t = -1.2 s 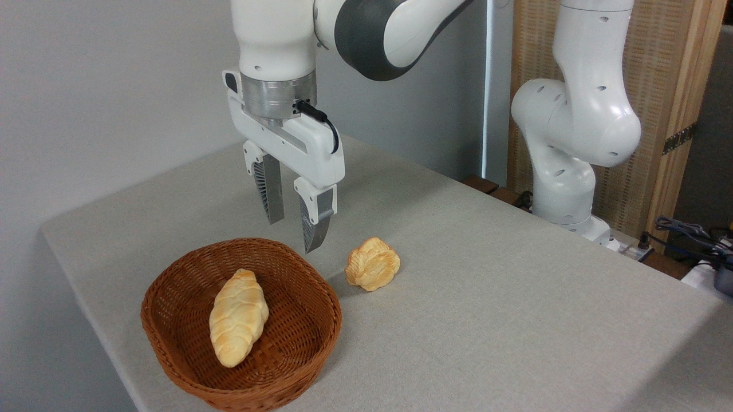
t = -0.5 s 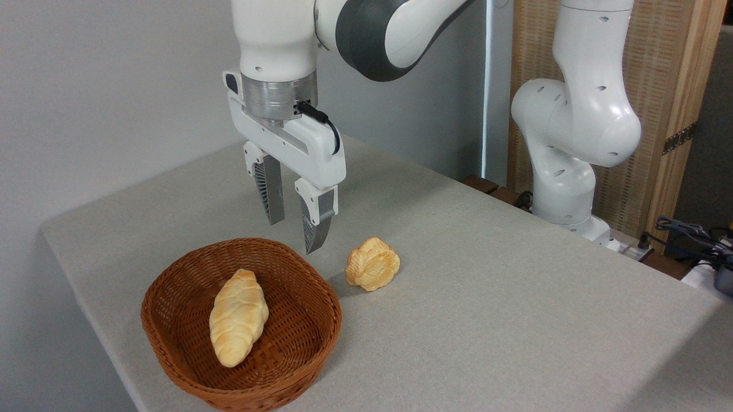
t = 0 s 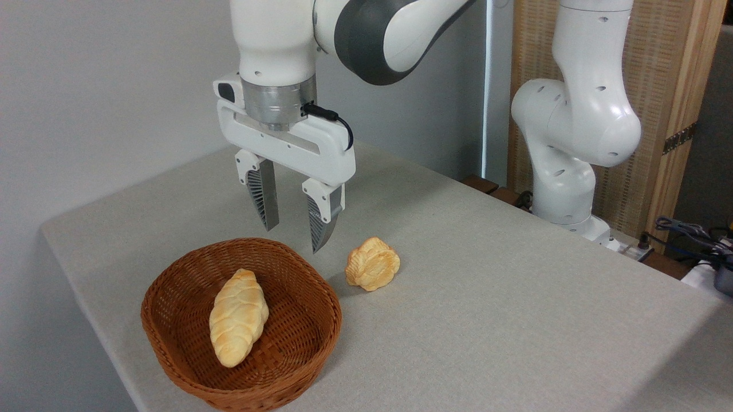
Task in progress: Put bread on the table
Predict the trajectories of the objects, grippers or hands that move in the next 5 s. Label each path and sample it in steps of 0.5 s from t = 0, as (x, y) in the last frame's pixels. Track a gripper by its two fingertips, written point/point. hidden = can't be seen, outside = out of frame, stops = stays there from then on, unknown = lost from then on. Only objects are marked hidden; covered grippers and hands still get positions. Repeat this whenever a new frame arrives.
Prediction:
long croissant bread: (238, 317) (238, 317) (238, 317) (238, 317) (234, 316) (231, 316) (228, 316) (220, 313) (220, 300) (260, 267) (299, 239)
robot gripper: (271, 229)/(316, 252) (244, 261)/(296, 278) (220, 291)/(278, 304) (211, 306)/(268, 320) (207, 312)/(262, 328) (207, 315)/(259, 329) (209, 313)/(253, 325) (204, 308)/(244, 317) (206, 295)/(243, 303) (253, 259)/(282, 269) (296, 230)/(319, 241)

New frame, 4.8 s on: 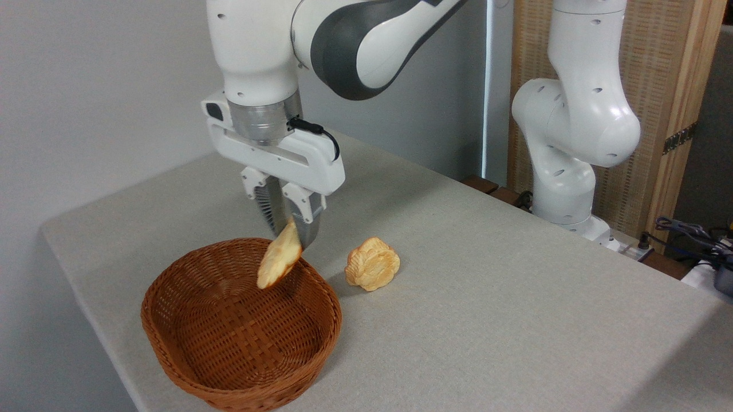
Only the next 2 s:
long croissant bread: (284, 247) (321, 226) (344, 217) (356, 230) (370, 239)
round bread roll: (372, 264) (372, 264) (372, 264) (379, 278) (389, 298)
robot gripper: (281, 238)/(306, 248) (319, 219)/(338, 230) (340, 204)/(360, 222) (324, 201)/(352, 228) (307, 203)/(336, 232)

